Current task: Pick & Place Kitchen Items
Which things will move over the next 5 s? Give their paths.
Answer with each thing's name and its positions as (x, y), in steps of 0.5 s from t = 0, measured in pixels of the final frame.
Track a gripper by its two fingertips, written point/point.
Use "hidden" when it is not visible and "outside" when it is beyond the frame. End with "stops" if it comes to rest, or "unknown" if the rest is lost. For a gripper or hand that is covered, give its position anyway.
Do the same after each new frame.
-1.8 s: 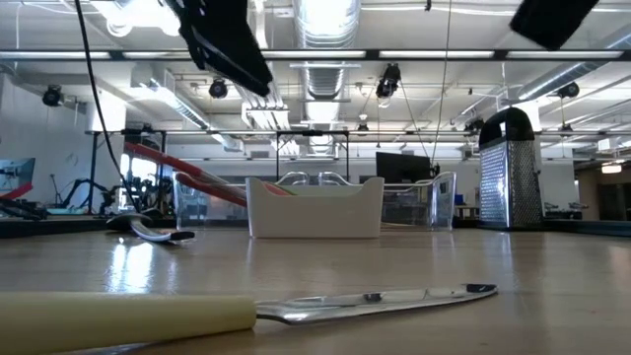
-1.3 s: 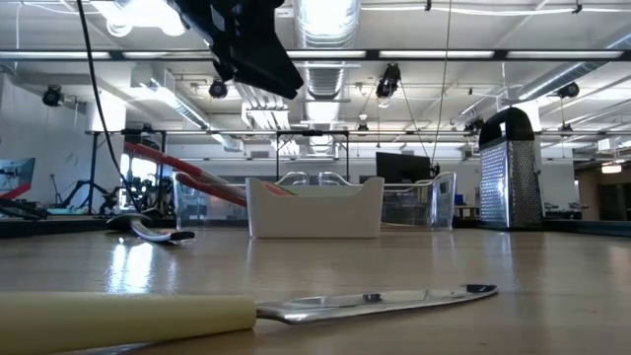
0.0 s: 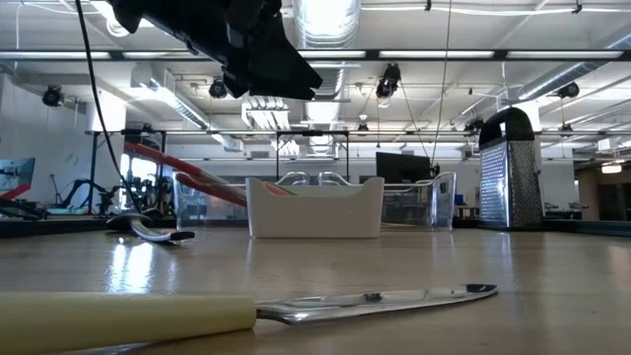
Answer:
silver metal butter knife: hidden hidden hidden hidden hidden hidden (563, 16) (474, 26) (443, 34) (437, 33) (428, 33)
robot's left gripper: (313, 92)/(320, 79) (312, 93)/(319, 80) (313, 93)/(319, 80) (313, 93)/(319, 80) (313, 93)/(319, 80) (313, 93)/(320, 80) (339, 37)/(345, 13) outside outside outside outside
robot's right gripper: outside outside outside outside outside outside outside (434, 13)/(436, 14) (419, 20)/(421, 20) (412, 17)/(414, 18) (406, 28)/(409, 28)

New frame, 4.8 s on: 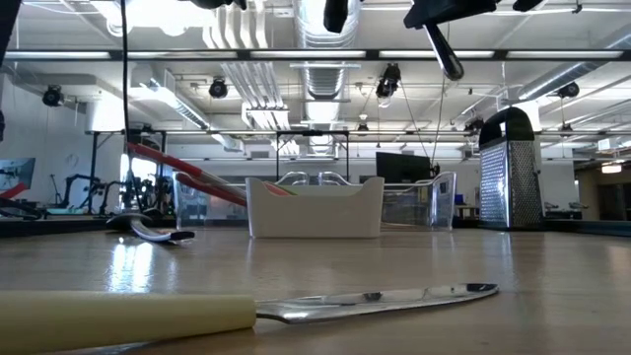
silver metal butter knife: (433, 33) (425, 32) (427, 28) (428, 27) (427, 27) (426, 28) (419, 35) (386, 58) (339, 86) (310, 46) (299, 67)
robot's left gripper: outside outside outside (409, 4)/outside outside outside outside (393, 42)/(393, 42) (347, 84)/(347, 84) (318, 33)/(318, 33) (316, 52)/(316, 52)
robot's right gripper: (411, 19)/(413, 20) (406, 22)/(409, 22) (409, 22)/(411, 22) (408, 22)/(411, 22) (407, 20)/(410, 20) (407, 23)/(409, 23) (404, 28)/(406, 28) (399, 15)/(420, 14) outside/(455, 3) (437, 14)/(446, 29) outside/(388, 6)

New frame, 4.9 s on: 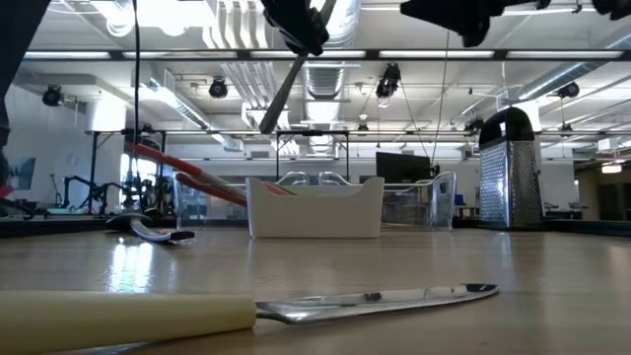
silver metal butter knife: (299, 62) (303, 82) (324, 92) (340, 95) (341, 95) (341, 98) (341, 96) (340, 96) (345, 100) (364, 113) (378, 136)
robot's left gripper: (315, 49)/(315, 49) (313, 84)/(312, 83) (338, 92)/(338, 92) (351, 91)/(351, 91) (352, 91)/(352, 91) (354, 92)/(354, 91) (354, 91)/(354, 91) (354, 91)/(354, 91) (357, 95)/(356, 95) (361, 103)/(361, 104) (346, 108)/(348, 109)
robot's right gripper: outside/(400, 9) outside/(365, 6) (362, 13)/(362, 30) (362, 42)/(364, 53) (356, 49)/(357, 52) (358, 57)/(358, 57) (361, 60)/(361, 63) (360, 62)/(360, 62) (361, 71)/(361, 71) (370, 87)/(370, 87) (376, 101)/(376, 101)

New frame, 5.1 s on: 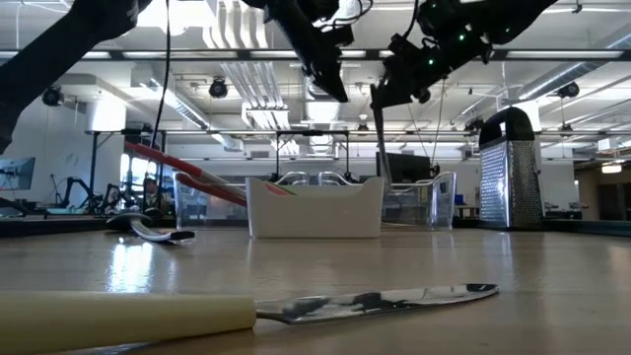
silver metal butter knife: (381, 140) (353, 147) (346, 160) (356, 173) (379, 195) (386, 208) (393, 221) stops
robot's left gripper: (343, 102)/(346, 101) (328, 70)/(331, 66) (306, 51)/(310, 47) (303, 52)/(308, 47) (304, 52)/(308, 47) (306, 49)/(310, 44) (306, 49)/(310, 44) (305, 53)/(309, 47) (296, 53)/(299, 45) (277, 54)/(279, 44) (276, 53)/(277, 43)
robot's right gripper: (371, 107)/(371, 107) (346, 119)/(346, 119) (339, 135)/(339, 135) (351, 149)/(351, 149) (390, 172)/(390, 172) (405, 202)/(405, 202) (408, 208)/(409, 208) (402, 188)/(407, 189) (415, 128)/(417, 130) (445, 72)/(445, 79) (485, 22)/(481, 29)

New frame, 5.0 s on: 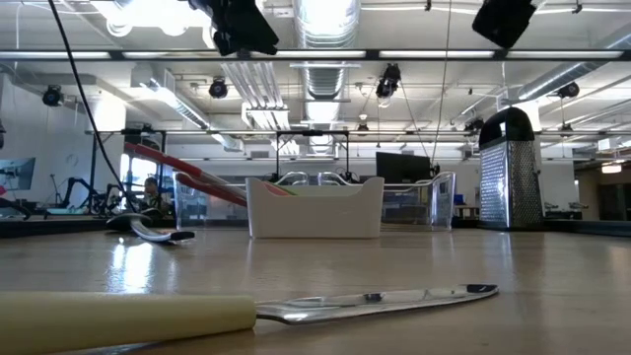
red silicone spatula: hidden hidden hidden hidden hidden hidden hidden (558, 63) (451, 55) (431, 50) (414, 38)
robot's left gripper: (276, 53)/(277, 43) (276, 78)/(277, 69) (279, 77)/(280, 68) (283, 72)/(285, 63) (285, 70)/(286, 61) (285, 70)/(286, 61) (287, 67)/(288, 59) (293, 56)/(294, 45) (323, 49)/(323, 37) (349, 36)/(347, 23) (371, 6)/outside
robot's right gripper: (485, 22)/(481, 29) (627, 6)/(610, 17) outside outside outside outside outside (539, 90)/(538, 90) (427, 70)/(427, 70) (410, 61)/(410, 61) (387, 49)/(387, 49)

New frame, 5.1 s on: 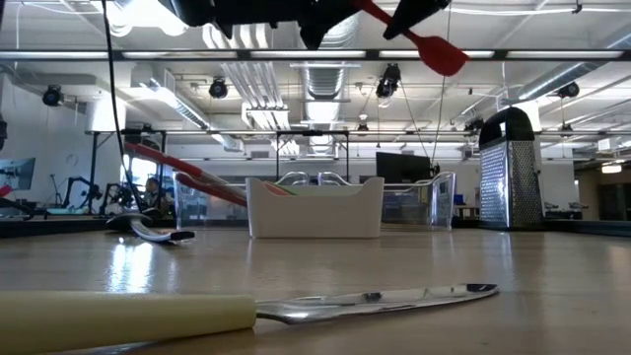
red silicone spatula: (411, 35) (405, 4) (399, 3) (403, 2) (404, 2) (403, 2) (403, 2) (388, 4) (353, 37) (320, 86) (309, 111)
robot's left gripper: outside outside outside outside outside outside outside outside outside (313, 62)/(314, 59) (302, 99)/(304, 97)
robot's right gripper: (388, 40)/(388, 40) outside outside outside outside outside outside outside (471, 28)/(473, 32) (480, 51)/(482, 54) (470, 62)/(470, 64)

